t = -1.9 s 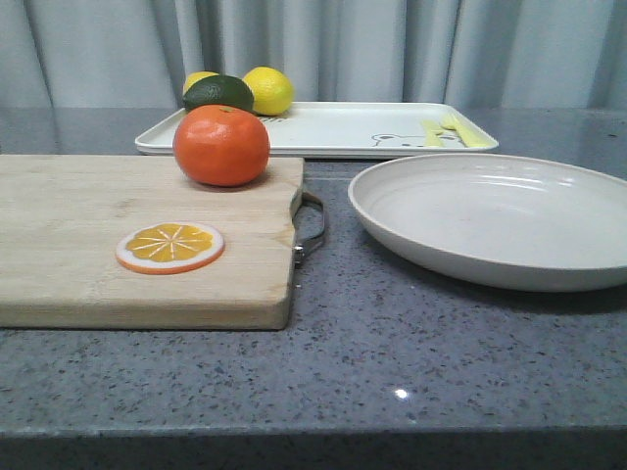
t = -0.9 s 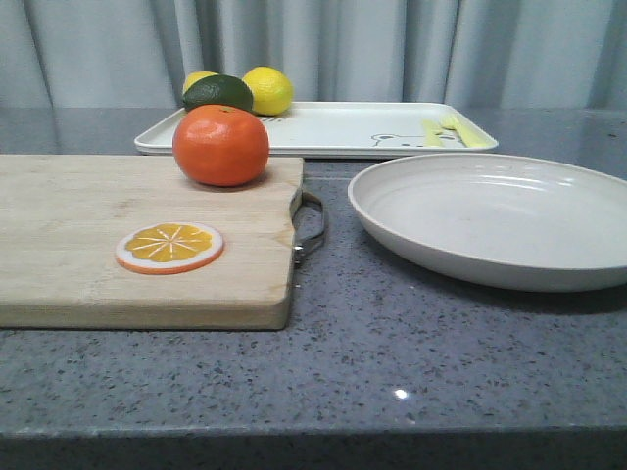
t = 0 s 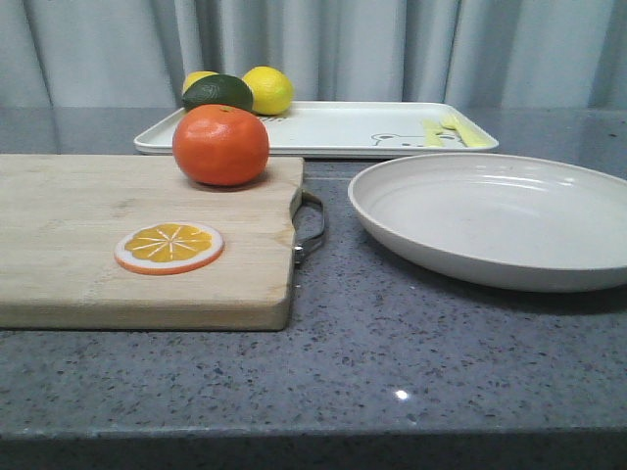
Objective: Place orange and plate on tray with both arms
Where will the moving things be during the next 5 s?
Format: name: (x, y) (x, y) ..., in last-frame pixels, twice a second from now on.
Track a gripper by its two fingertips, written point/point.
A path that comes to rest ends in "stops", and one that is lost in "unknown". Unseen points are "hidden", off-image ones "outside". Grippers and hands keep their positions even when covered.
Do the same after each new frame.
whole orange: (221, 146) (221, 146) (221, 146) (221, 146) (221, 146) (221, 146) (221, 146) (221, 146) (218, 144) (266, 76) (439, 140)
robot's left gripper: outside outside outside outside outside (130, 10)/outside (193, 104)/(258, 89) (195, 137)/(260, 123) (199, 140)/(254, 128) (247, 81)/(300, 55) (429, 98)/(502, 71)

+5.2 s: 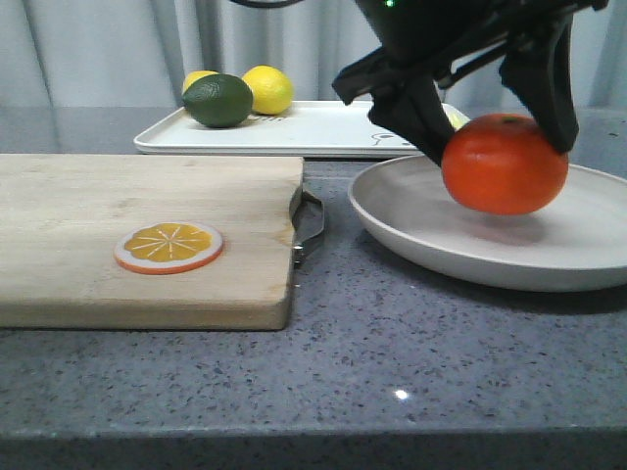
whole orange: (505, 164) (499, 177) (497, 183) (497, 183) (497, 183) (497, 183) (497, 183) (497, 183) (494, 184) (490, 184) (486, 185)
robot's left gripper: (469, 155)/(547, 136) (456, 178)/(540, 165) (448, 134)/(554, 111) (474, 23)/(500, 14) outside outside outside stops
robot's right gripper: outside outside outside outside outside outside outside outside outside (613, 209)/outside (613, 203)/(625, 205)

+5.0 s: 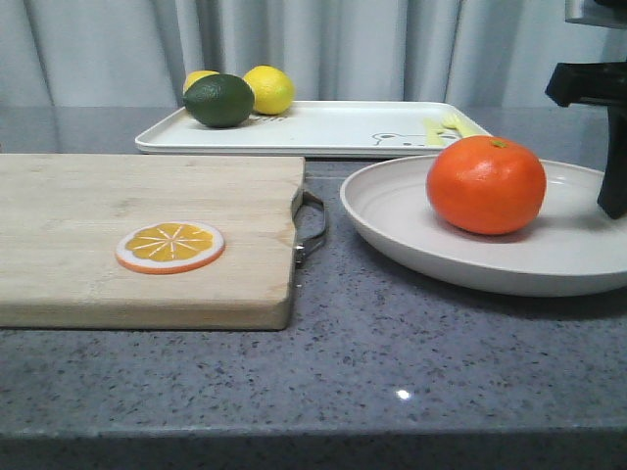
whole orange: (486, 185) (500, 156) (427, 33) (339, 37) (321, 67) (319, 83) (317, 96) (315, 104) stops
round white plate: (500, 224) (516, 185) (450, 61) (353, 60) (331, 87) (328, 100) (324, 113) (322, 121) stops
robot's right gripper: (613, 203)/(625, 205) outside (558, 47)/(563, 49) (441, 51)/(445, 53) (412, 87)/(415, 88) (406, 100)/(409, 101) (399, 105)/(413, 111) (425, 54)/(449, 61) outside outside outside

